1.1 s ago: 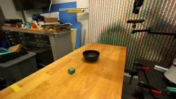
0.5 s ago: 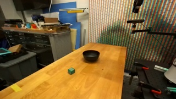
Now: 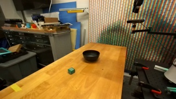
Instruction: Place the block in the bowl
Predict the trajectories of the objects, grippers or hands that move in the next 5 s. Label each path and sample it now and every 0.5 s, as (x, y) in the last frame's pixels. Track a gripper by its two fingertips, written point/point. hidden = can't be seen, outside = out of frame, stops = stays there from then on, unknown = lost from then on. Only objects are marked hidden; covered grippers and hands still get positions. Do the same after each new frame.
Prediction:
green block: (71, 71) (71, 71) (71, 71) (71, 71) (71, 71) (71, 71) (71, 71) (71, 71) (72, 71) (73, 68) (76, 57)
gripper: (133, 12)/(135, 13) (129, 15)/(131, 16) (114, 22)/(112, 24) (101, 31)/(96, 34) (88, 39)/(82, 42) (78, 49)/(70, 52) (75, 59)/(67, 65) (76, 67)/(67, 73) (72, 68)/(68, 70) (73, 65)/(70, 68) (72, 56)/(68, 58)

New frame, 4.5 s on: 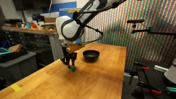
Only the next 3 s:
green block: (72, 68) (75, 57) (79, 46) (87, 44) (91, 49) (91, 54) (90, 56)
gripper: (73, 65)/(70, 68) (72, 57)/(68, 59) (78, 44)/(74, 45) (88, 42)/(85, 43) (92, 47)/(89, 48) (92, 52)/(89, 53) (93, 49)/(87, 52)

